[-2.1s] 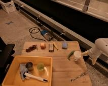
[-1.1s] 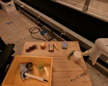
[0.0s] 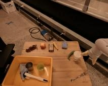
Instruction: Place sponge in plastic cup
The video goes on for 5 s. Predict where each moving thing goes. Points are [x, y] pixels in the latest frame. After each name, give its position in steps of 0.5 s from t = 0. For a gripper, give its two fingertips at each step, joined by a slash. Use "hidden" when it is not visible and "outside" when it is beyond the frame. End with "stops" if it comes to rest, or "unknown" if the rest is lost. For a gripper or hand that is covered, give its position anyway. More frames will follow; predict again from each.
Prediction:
robot's right gripper: [93, 64]/[81, 56] [91, 58]/[80, 50] [80, 53]/[68, 47] [79, 52]/[67, 47] [79, 52]/[67, 46] [76, 44]/[66, 39] [72, 42]/[63, 37] [71, 42]/[61, 38] [71, 42]/[61, 38] [70, 44]/[61, 40] [70, 45]/[61, 41]

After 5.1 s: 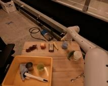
blue sponge: [65, 46] [65, 46] [65, 46] [65, 46] [65, 46] [65, 46] [64, 45] [62, 44] [60, 43] [58, 44] [56, 46]
robot's right gripper: [70, 45]/[61, 41] [70, 46]/[61, 42] [70, 46]/[62, 42] [69, 46]/[61, 42] [68, 46]/[60, 43] [66, 47]/[60, 45] [64, 46]/[63, 46] [62, 44]/[62, 44] [59, 43]/[58, 43] [57, 46]/[56, 46] [57, 46]/[56, 46]

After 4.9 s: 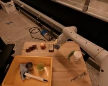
blue sponge: [57, 46] [52, 48] [46, 54] [42, 59] [42, 60] [38, 64] [38, 67] [39, 67] [39, 67] [40, 67] [42, 68]
robot's right gripper: [57, 46]/[56, 46] [52, 48]/[52, 48] [46, 54]/[46, 55] [44, 61]/[43, 61] [44, 61]/[43, 62] [38, 65]/[38, 66] [40, 68]/[39, 68] [41, 68]/[39, 69] [43, 65]/[36, 71] [46, 64]/[36, 72] [47, 62]/[37, 69]

